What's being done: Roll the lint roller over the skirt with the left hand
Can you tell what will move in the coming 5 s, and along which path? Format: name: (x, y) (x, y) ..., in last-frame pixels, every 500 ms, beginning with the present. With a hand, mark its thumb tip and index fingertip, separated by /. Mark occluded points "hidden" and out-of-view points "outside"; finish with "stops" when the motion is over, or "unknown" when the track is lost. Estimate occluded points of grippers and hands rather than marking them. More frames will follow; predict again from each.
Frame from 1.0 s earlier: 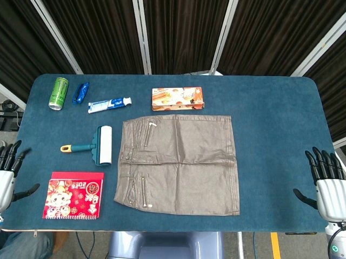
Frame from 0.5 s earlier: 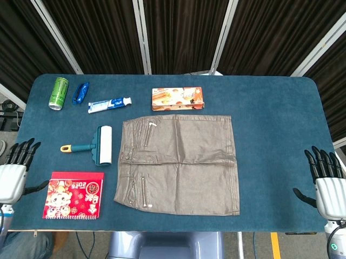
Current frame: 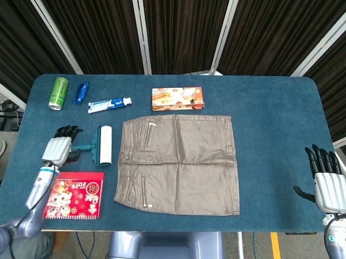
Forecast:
teal lint roller: (94, 146) (94, 146) (94, 146) (95, 146) (96, 144) (112, 137) (148, 141) (169, 156) (151, 152) (126, 143) (148, 153)
left robot hand: (79, 151)/(83, 130) (88, 152)/(91, 136) (87, 152)/(88, 136) (89, 152)/(90, 139) (90, 149)/(90, 138) (103, 141)/(106, 128) (140, 144)/(148, 131) (164, 159)/(172, 145) (146, 155)/(154, 142) (123, 146)/(129, 133) (144, 155)/(151, 143)
right robot hand: (294, 187)/(306, 148) (295, 188)/(307, 149) (296, 188)/(309, 148) (296, 188)/(308, 148) (296, 188)/(308, 148) (297, 186)/(311, 147) (302, 185)/(318, 146) (305, 183)/(323, 145) stops

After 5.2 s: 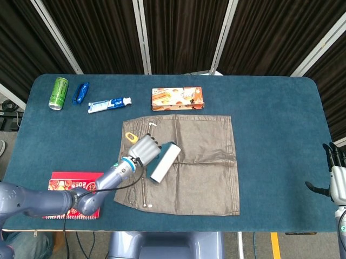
teal lint roller: (156, 157) (174, 168) (168, 167) (147, 158) (151, 161) (162, 168) (155, 166) (130, 155) (108, 150) (93, 148) (91, 150)
left robot hand: (153, 159)/(161, 147) (173, 171)/(180, 160) (166, 170)/(173, 159) (146, 161)/(153, 150) (149, 164)/(156, 152) (160, 171)/(168, 160) (153, 169)/(160, 157) (128, 158)/(135, 146) (106, 153)/(112, 141) (87, 152)/(93, 136) (73, 154)/(76, 117)

